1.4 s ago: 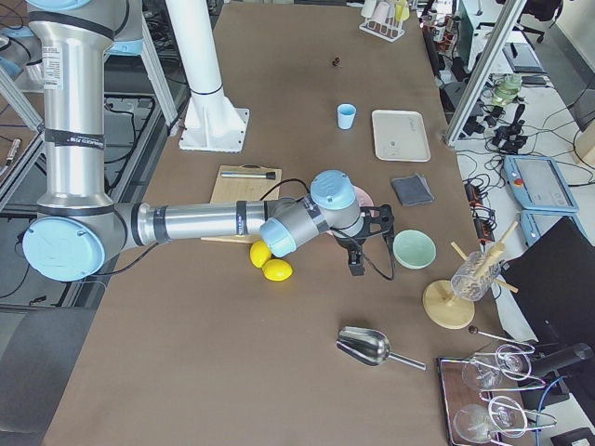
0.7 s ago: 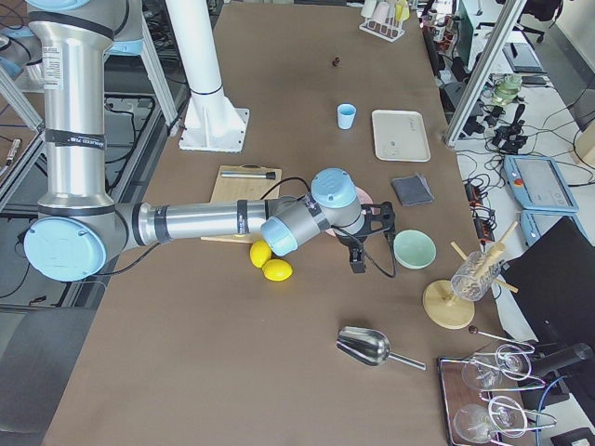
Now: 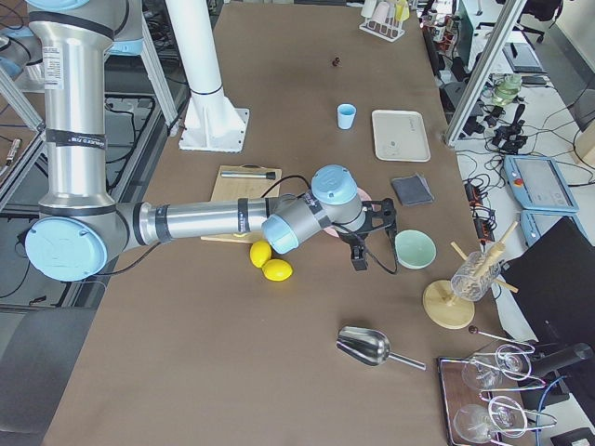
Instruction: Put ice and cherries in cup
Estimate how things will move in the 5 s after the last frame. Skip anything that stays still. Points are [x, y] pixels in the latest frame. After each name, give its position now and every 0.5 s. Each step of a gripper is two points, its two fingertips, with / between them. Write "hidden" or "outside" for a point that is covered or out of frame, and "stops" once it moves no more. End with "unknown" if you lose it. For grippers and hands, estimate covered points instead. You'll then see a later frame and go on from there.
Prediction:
clear ice cube: hidden hidden hidden [339, 219] [339, 219] [339, 219] [339, 219] [344, 217] [350, 215] [365, 192] [380, 169]
robot's right gripper: [361, 234]/[364, 265] [363, 226]/[366, 256] [372, 195]/[378, 222] [355, 186]/[362, 207] [337, 186]/[346, 207] [331, 198]/[339, 216] [328, 203]/[336, 220] [332, 208]/[336, 218] [342, 205]/[346, 216] [352, 196]/[357, 207] [372, 164]/[377, 175]

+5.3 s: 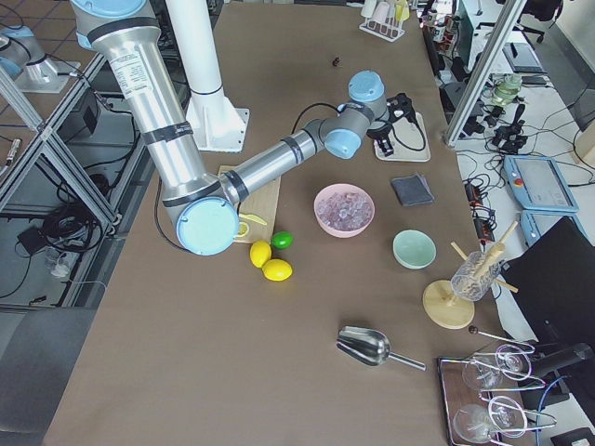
clear ice cube: [389, 154] [379, 135] [369, 116] [360, 100] [357, 103] [353, 106] [351, 109] [351, 111] hidden hidden hidden
robot's right gripper: [383, 141]/[388, 152] [381, 117]/[386, 127] [365, 103]/[369, 112] [358, 91]/[362, 99] [353, 95]/[357, 103] [350, 101]/[353, 108] [348, 102]/[352, 110] [348, 100]/[354, 111] [354, 98]/[363, 113] [365, 120]/[375, 139] [361, 146]/[373, 164]

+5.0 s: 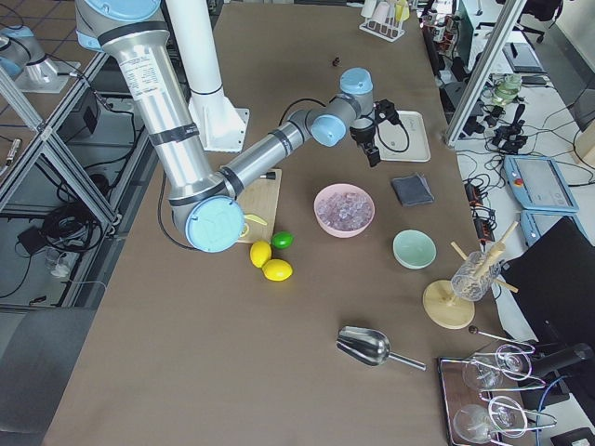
clear ice cube: [343, 214] [343, 214] [343, 214] [343, 214] [343, 214] [343, 214] [344, 215] [347, 208] [353, 191] [357, 164] [361, 133]
robot's right gripper: [361, 148]/[373, 166] [350, 180]/[363, 196] [339, 201]/[352, 214] [334, 204]/[346, 216] [336, 204]/[347, 216] [338, 207]/[348, 218] [342, 211]/[347, 217] [346, 213]/[350, 217] [353, 193]/[357, 197] [368, 155]/[371, 159] [367, 120]/[370, 125]

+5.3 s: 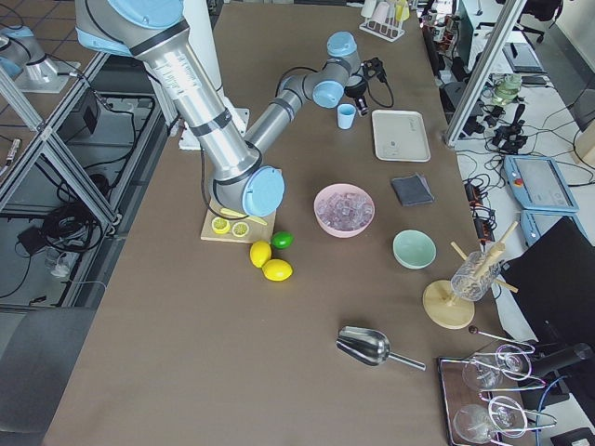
clear ice cube: [363, 113] [355, 109] [348, 104] [348, 109] hidden hidden hidden hidden hidden hidden hidden
robot's left gripper: outside outside outside outside outside outside/[361, 3] [360, 17]/[356, 24] [353, 27]/[350, 34] [345, 40]/[341, 45] [342, 51]/[338, 55] [338, 57]/[333, 61]
robot's right gripper: [362, 110]/[364, 114] [356, 98]/[358, 103] [349, 100]/[351, 104] [348, 102]/[350, 108] [355, 92]/[363, 108] [376, 111]/[386, 130] [393, 139]/[405, 162] [387, 183]/[403, 207] [379, 203]/[396, 228] [374, 209]/[391, 235] [375, 211]/[391, 237]

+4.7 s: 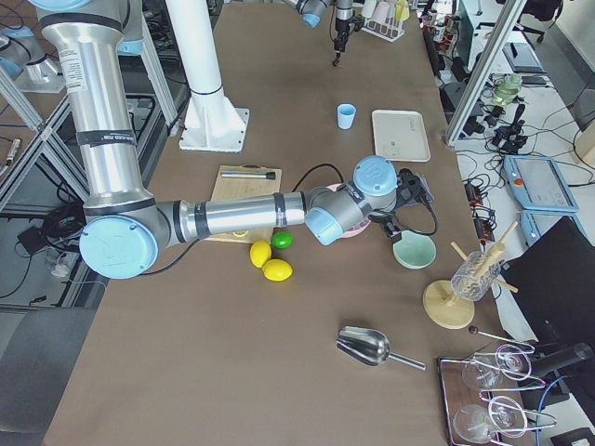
dark red cherries: [336, 62] [336, 62] [336, 62] [336, 62] [336, 62] [336, 63] [338, 64] [349, 63] [359, 62] [364, 67] [359, 82]
robot's left gripper: [340, 54]/[336, 58] [337, 57]/[333, 62] [337, 58]/[332, 62] [336, 58]/[332, 62] [336, 60]/[332, 63] [334, 62]/[332, 65] [336, 63]/[334, 64] [347, 59]/[345, 60] [363, 57]/[362, 58] [363, 64]/[361, 65] [356, 85]/[353, 86]
robot's right gripper: [374, 210]/[391, 236] [375, 212]/[391, 238] [374, 214]/[390, 240] [373, 215]/[389, 241] [374, 214]/[390, 240] [374, 214]/[391, 240] [373, 216]/[389, 242] [369, 220]/[385, 246] [367, 221]/[383, 248] stops

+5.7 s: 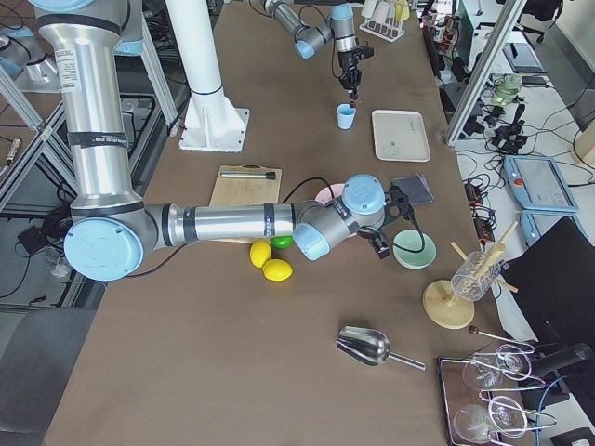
robot's left gripper: [351, 101]/[349, 102] [347, 103]/[345, 105] [345, 104]/[340, 106] [357, 89]/[345, 95] [378, 52]/[372, 59] [379, 23]/[379, 30] [372, 3]/[375, 11] outside outside outside outside
robot's right gripper: [364, 224]/[379, 250] [363, 225]/[378, 251] [364, 225]/[379, 251] [362, 230]/[378, 256] [363, 251]/[378, 278] [371, 255]/[384, 285] [376, 254]/[387, 284] [379, 251]/[388, 281] stops

